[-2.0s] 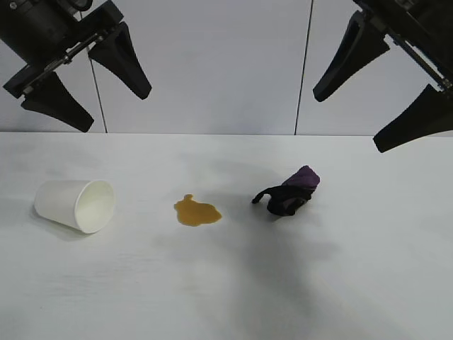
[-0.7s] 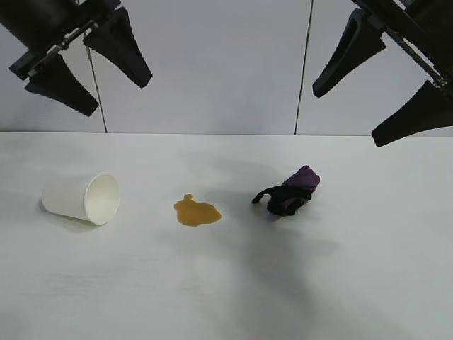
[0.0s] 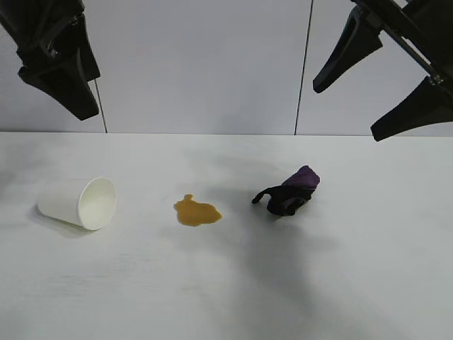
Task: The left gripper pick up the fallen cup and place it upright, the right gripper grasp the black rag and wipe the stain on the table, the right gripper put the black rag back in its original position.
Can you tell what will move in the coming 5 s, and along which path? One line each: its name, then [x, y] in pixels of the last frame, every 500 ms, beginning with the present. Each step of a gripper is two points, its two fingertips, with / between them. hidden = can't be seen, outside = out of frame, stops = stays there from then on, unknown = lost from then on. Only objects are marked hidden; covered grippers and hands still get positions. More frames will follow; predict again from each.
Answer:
white paper cup: [78, 203] [79, 202] [80, 200] [79, 202] [80, 201] [79, 202] [86, 194] [103, 171] [115, 146] [111, 116] [112, 125]
robot's left gripper: [94, 92]/[87, 118] [93, 122]/[67, 154] [105, 153]/[76, 181] [92, 177]/[61, 205] [94, 193]/[63, 220] [110, 198]/[83, 226] [107, 200]/[86, 223] [108, 199]/[94, 217] [140, 142]/[137, 159] [121, 89]/[127, 99] [120, 117]/[127, 129]
robot's right gripper: [331, 105]/[368, 133] [332, 102]/[367, 131] [332, 101]/[367, 129] [332, 100]/[367, 128] [332, 100]/[367, 128] [332, 98]/[367, 126] stops

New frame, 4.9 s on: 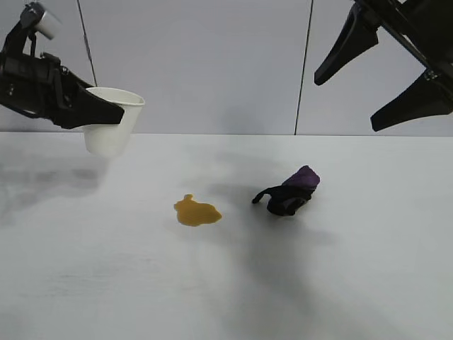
white paper cup: [113, 120] [110, 151] [108, 180] [102, 180] [93, 180] [86, 181] stops
robot's left gripper: [120, 114]/[126, 126] [114, 145]/[120, 161] [120, 174]/[125, 188] [102, 167]/[109, 184] [99, 166]/[109, 186] [80, 158]/[94, 173] [43, 86]/[64, 90] outside outside stops

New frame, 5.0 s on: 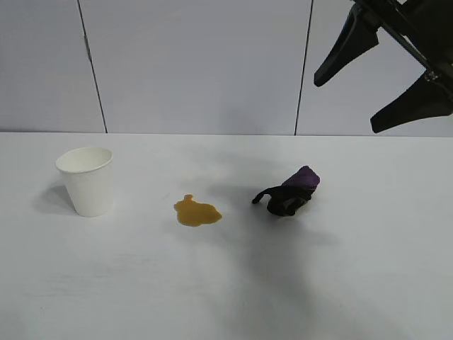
black and purple rag: [291, 193] [291, 193] [291, 193] [291, 193] [291, 193] [291, 193] [291, 193] [291, 193] [291, 193] [290, 193] [271, 160]
robot's right gripper: [332, 97]/[367, 125] [336, 103]/[373, 130] [375, 15]/[416, 34] [326, 116]/[359, 126] [298, 158]/[329, 163] [287, 174]/[317, 180] [284, 187]/[313, 193] [283, 185]/[312, 190] [284, 191]/[313, 197] [295, 195]/[300, 196] [277, 157]/[282, 159]

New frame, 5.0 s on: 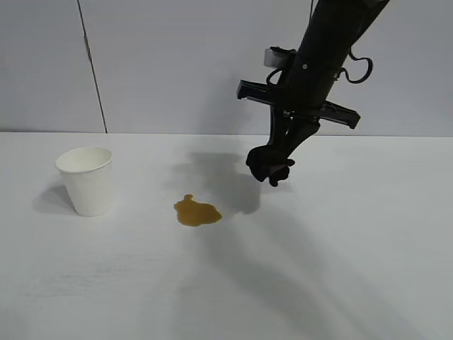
black and purple rag: [271, 160] [195, 177] [178, 201] [175, 214] [178, 213] [223, 204] [190, 198] [165, 202] [198, 200] [232, 198] [224, 206]
robot's right gripper: [277, 157]/[282, 159] [198, 170]/[204, 170] [174, 195]/[179, 196] [177, 204]/[182, 204] [180, 206]/[185, 206] [226, 199]/[230, 198] [198, 193]/[203, 193] [167, 196]/[172, 196] [184, 196]/[189, 196] [236, 188]/[241, 188] [220, 201]/[225, 201]

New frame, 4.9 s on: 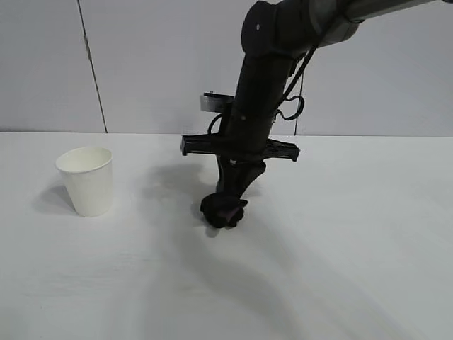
black and purple rag: [224, 205] [224, 210] [224, 215] [235, 210] [242, 206] [248, 205] stops
robot's right gripper: [229, 199]/[233, 199] [187, 213]/[192, 213] [222, 211]/[227, 210] [241, 204]/[246, 204] [235, 205]/[253, 204] [222, 194]/[259, 193] [215, 53]/[256, 60] outside outside stops

